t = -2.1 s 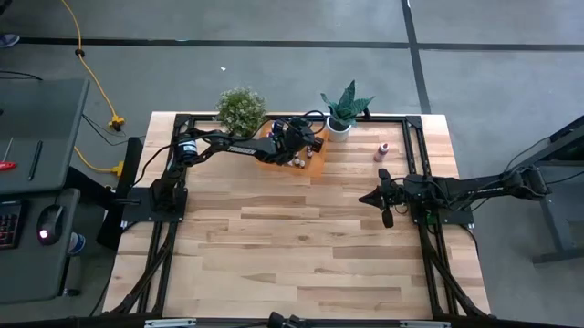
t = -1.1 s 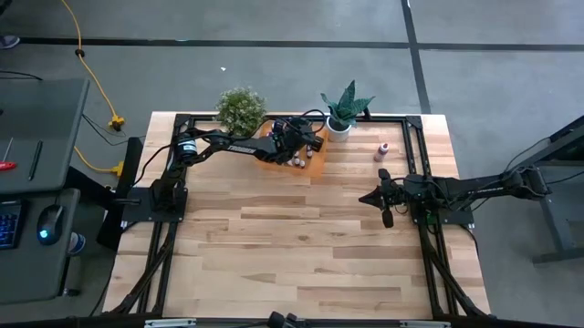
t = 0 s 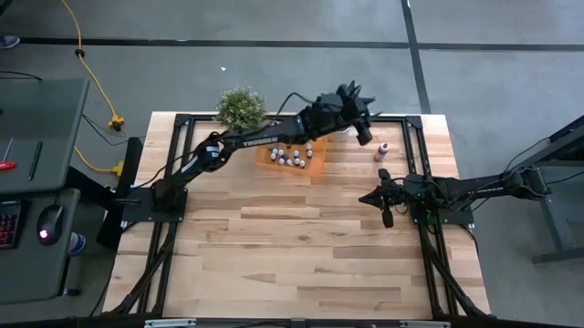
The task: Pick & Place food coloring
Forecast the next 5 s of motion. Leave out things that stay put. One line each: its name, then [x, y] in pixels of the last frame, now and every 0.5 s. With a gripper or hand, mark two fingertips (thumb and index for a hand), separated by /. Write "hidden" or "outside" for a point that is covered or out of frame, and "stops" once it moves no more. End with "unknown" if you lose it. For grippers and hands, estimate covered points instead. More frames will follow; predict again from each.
robot's left gripper: [374, 99]/[380, 111] [386, 131]/[388, 143] [379, 140]/[382, 151] [376, 144]/[379, 155] [385, 142]/[389, 152] [387, 145]/[392, 155] [392, 137]/[396, 148] [394, 139]/[398, 150] [393, 138]/[397, 150] [391, 138]/[396, 149] [378, 137]/[384, 147]

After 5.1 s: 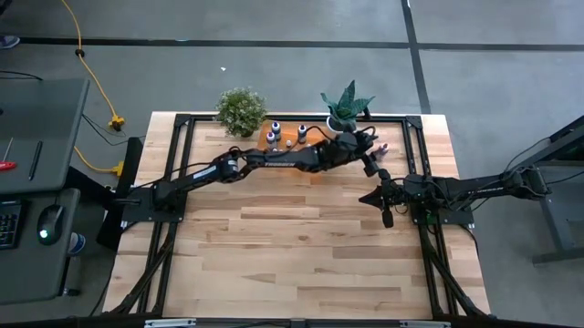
robot's left gripper: [378, 137]/[384, 147] [381, 129]/[386, 141] [369, 120]/[373, 133] [325, 121]/[327, 137] [280, 159]/[279, 173] [260, 182]/[259, 193] [244, 179]/[244, 191] [239, 184]/[238, 193] [233, 180]/[233, 180] [231, 194]/[231, 194] [232, 193]/[232, 193]

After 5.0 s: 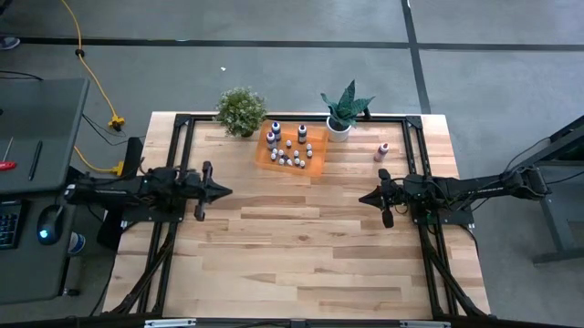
robot's right gripper: [359, 200]/[359, 200] [359, 200]/[359, 200] [359, 200]/[359, 200] [359, 200]/[359, 200] [358, 193]/[358, 193] [357, 178]/[357, 178] [367, 155]/[367, 155] [395, 147]/[396, 147] [388, 144]/[399, 141] [382, 145]/[395, 142] [377, 151]/[390, 150]

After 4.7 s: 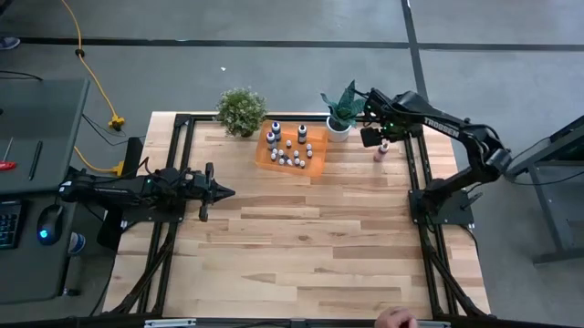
pink food coloring bottle: [381, 152] [381, 152] [381, 152] [381, 152] [382, 149] [384, 131] [379, 124] [362, 132] [355, 146] [359, 158] [358, 155]
human hand: [394, 325]/[412, 321] [404, 326]/[424, 323] [404, 325]/[426, 322] [404, 325]/[426, 322] [404, 325]/[426, 322] outside outside outside outside outside outside
robot's right gripper: [380, 145]/[394, 143] [378, 151]/[391, 151] [379, 149]/[390, 149] [381, 149]/[387, 149] [382, 150]/[388, 149] [388, 139]/[393, 139] [392, 105]/[398, 105] [361, 83]/[364, 80] [341, 96]/[341, 96] [345, 120]/[345, 120] [367, 144]/[367, 144]

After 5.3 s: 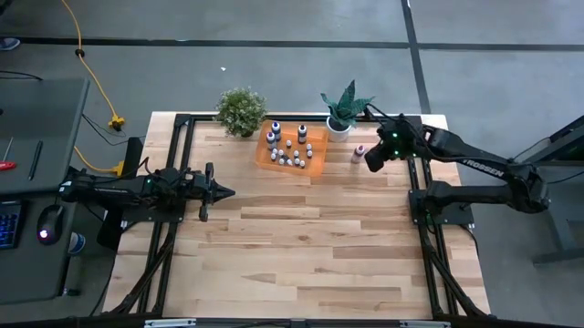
pink food coloring bottle: [358, 155] [358, 155] [358, 155] [358, 155] [358, 155] [358, 155] [358, 155] [359, 160] [352, 170] [333, 186] [311, 181]
robot's right gripper: [371, 152]/[372, 152] [361, 152]/[370, 144] [359, 152]/[367, 142] [358, 154]/[368, 145] [355, 156]/[366, 148] [357, 155]/[365, 149] [360, 155]/[364, 151] [361, 157]/[365, 153] [361, 170]/[366, 165] [349, 190]/[352, 185] [315, 182]/[318, 178]

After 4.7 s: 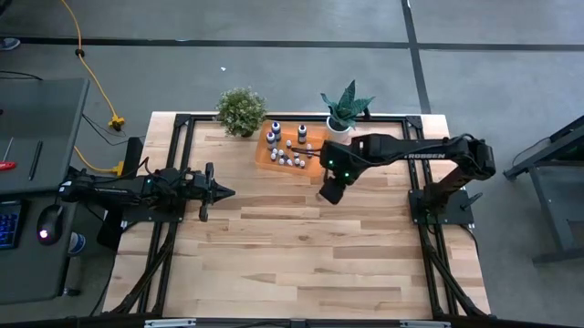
pink food coloring bottle: [325, 192] [301, 173] [303, 164] [304, 155] [307, 156] [309, 161] stops
robot's right gripper: [333, 189]/[336, 185] [313, 171]/[316, 166] [314, 146]/[318, 142] [312, 138]/[315, 133] [317, 153]/[321, 148] [316, 161]/[319, 156] [316, 163]/[320, 156] [316, 153]/[321, 145] [330, 149]/[334, 141] [352, 172]/[352, 171] [354, 199]/[354, 199]

